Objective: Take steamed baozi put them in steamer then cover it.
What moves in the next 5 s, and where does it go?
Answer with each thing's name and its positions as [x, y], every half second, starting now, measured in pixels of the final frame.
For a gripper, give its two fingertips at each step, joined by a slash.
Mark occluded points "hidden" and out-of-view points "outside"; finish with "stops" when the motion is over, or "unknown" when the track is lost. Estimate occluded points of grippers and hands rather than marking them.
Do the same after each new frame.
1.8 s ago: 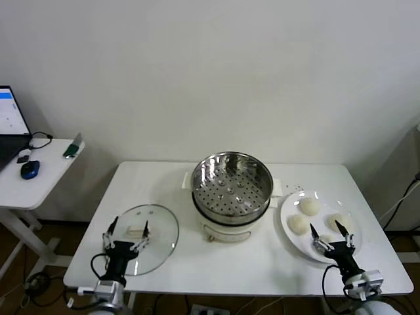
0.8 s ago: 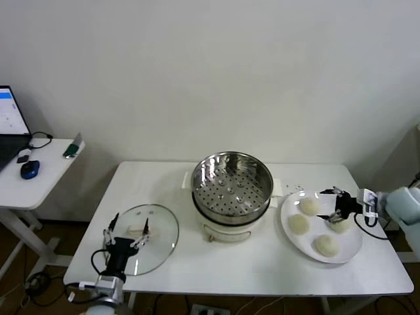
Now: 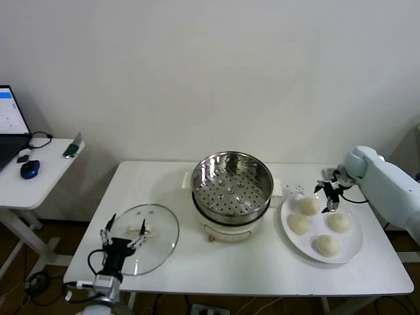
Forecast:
white baozi: [310, 206] [310, 206] [309, 205] [307, 205] [300, 177] [272, 150] [243, 153] [230, 168] [229, 174] stops
robot's left gripper: [116, 213]/[144, 218] [116, 213]/[144, 218] [115, 213]/[144, 218] [116, 214]/[144, 219] [114, 215]/[143, 220] [115, 218]/[144, 223] [114, 220]/[143, 225] [112, 223]/[142, 228] stops
robot's right gripper: [316, 195]/[323, 215] [310, 197]/[318, 216] [310, 200]/[317, 216] [310, 198]/[316, 213] [297, 164]/[307, 178] [257, 137]/[274, 147] [227, 156]/[246, 159] [224, 171]/[241, 171] [222, 174]/[244, 174] [230, 157]/[253, 161] [282, 154]/[298, 173]

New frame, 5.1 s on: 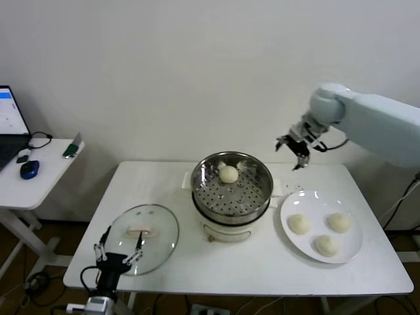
white baozi: [299, 224] [299, 224] [299, 224] [298, 223] [297, 223] [300, 190] [284, 160] [243, 155] [218, 177] [212, 188] [212, 190]
robot's left gripper: [112, 224]/[142, 230] [110, 226]/[140, 231] [110, 228]/[140, 234] [110, 230]/[140, 235] [109, 231]/[139, 236] [110, 231]/[140, 237] [116, 229]/[145, 235] stops
robot's right gripper: [291, 161]/[305, 182] [309, 200]/[317, 222] [305, 214]/[312, 235] [299, 215]/[305, 235] [298, 217]/[303, 234] [304, 190]/[308, 207] [281, 144]/[284, 161] [234, 153]/[237, 170] [214, 178]/[218, 195] [213, 182]/[217, 201] [223, 172]/[228, 192]

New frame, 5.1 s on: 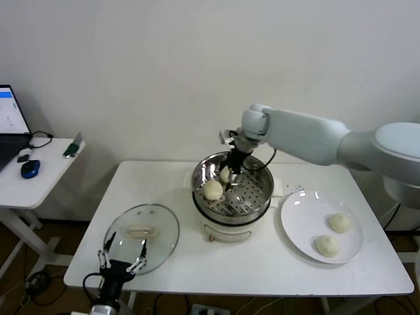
white baozi: [327, 245] [327, 245] [327, 245] [327, 245] [326, 245] [322, 232] [316, 202] [289, 181] [249, 184] [235, 203] [234, 205]
robot's left gripper: [117, 230]/[147, 237] [119, 230]/[148, 237] [117, 233]/[146, 240] [116, 236]/[146, 243] stops
robot's right gripper: [230, 168]/[236, 189] [283, 175]/[291, 198] [322, 216]/[332, 240] [331, 234]/[342, 258] [324, 236]/[335, 259] [325, 236]/[334, 254] [314, 199]/[329, 214] [276, 170]/[297, 177] [238, 189]/[259, 189] [227, 206]/[248, 204] [225, 206]/[250, 204]

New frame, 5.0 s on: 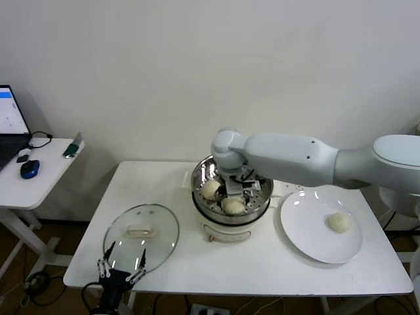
white baozi: [339, 222] [339, 222] [339, 222] [339, 222] [339, 222] [339, 222] [338, 218] [324, 194] [291, 155] [275, 167] [259, 179]
robot's left gripper: [117, 240]/[146, 247] [117, 238]/[146, 245] [119, 238]/[148, 245] [120, 235]/[150, 243] [120, 236]/[150, 243] [120, 236]/[149, 244] [120, 236]/[149, 243] [123, 234]/[152, 241] [133, 231]/[162, 240] [135, 230]/[164, 239] [131, 232]/[161, 241]
robot's right gripper: [225, 206]/[250, 204] [243, 175]/[268, 180] [298, 170]/[315, 190] [335, 200]/[346, 221] [344, 212]/[353, 233] [339, 214]/[346, 235] [341, 215]/[347, 232] [326, 186]/[330, 202] [285, 139]/[287, 156] [252, 151]/[255, 167] [251, 174]/[256, 190]

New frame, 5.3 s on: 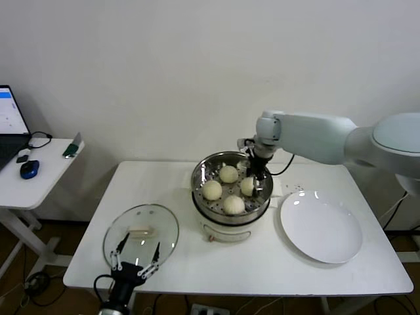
robot's left gripper: [131, 231]/[160, 240] [130, 230]/[160, 239] [127, 226]/[156, 235] [122, 221]/[152, 230] [116, 212]/[145, 224] [119, 210]/[137, 227] [131, 215]/[140, 233] [137, 218]/[143, 235] [139, 211]/[144, 227] [138, 208]/[142, 220] [140, 211]/[141, 214]
robot's right gripper: [251, 178]/[257, 196] [252, 165]/[257, 185] [266, 143]/[267, 164] [275, 136]/[265, 157] [294, 140]/[276, 155] [327, 168]/[304, 174] [357, 194]/[332, 194] [368, 202]/[341, 202] [376, 207]/[349, 206] stops

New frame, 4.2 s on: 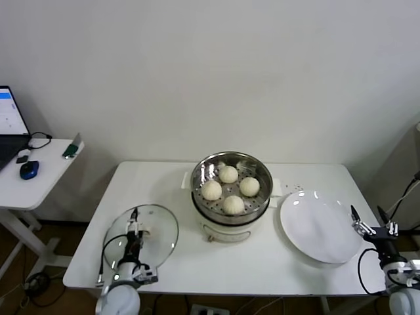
glass lid: [141, 240] [139, 237] [136, 235] [118, 217] [140, 191] [181, 176] [219, 177] [229, 182] [230, 183] stops
robot's left gripper: [138, 208]/[143, 223] [139, 210]/[142, 218] [138, 210]/[139, 211] [118, 194]/[119, 195] [128, 162]/[129, 163] [178, 148]/[178, 150] [217, 149]/[218, 151] [229, 154]/[230, 156] [232, 155]/[232, 157] [232, 156]/[233, 158] [233, 157]/[233, 161]
robot's right gripper: [376, 209]/[349, 208] [375, 210]/[348, 209] [375, 209]/[348, 209] [372, 205]/[345, 205] [365, 202]/[339, 203] [365, 202]/[339, 204] [368, 206]/[342, 208] [365, 207]/[340, 209] [366, 208]/[340, 211] stops

